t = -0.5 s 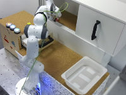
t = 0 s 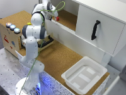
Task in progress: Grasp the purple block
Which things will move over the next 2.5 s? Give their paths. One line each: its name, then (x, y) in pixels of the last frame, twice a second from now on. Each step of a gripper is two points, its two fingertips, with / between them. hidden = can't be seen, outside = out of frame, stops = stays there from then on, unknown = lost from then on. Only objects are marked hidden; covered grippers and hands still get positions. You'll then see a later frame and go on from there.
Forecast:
gripper: (55, 17)/(50, 15) (48, 23)/(44, 20) (42, 31)/(38, 28) (38, 36)/(33, 32) (37, 37)/(32, 34) (36, 36)/(33, 34)

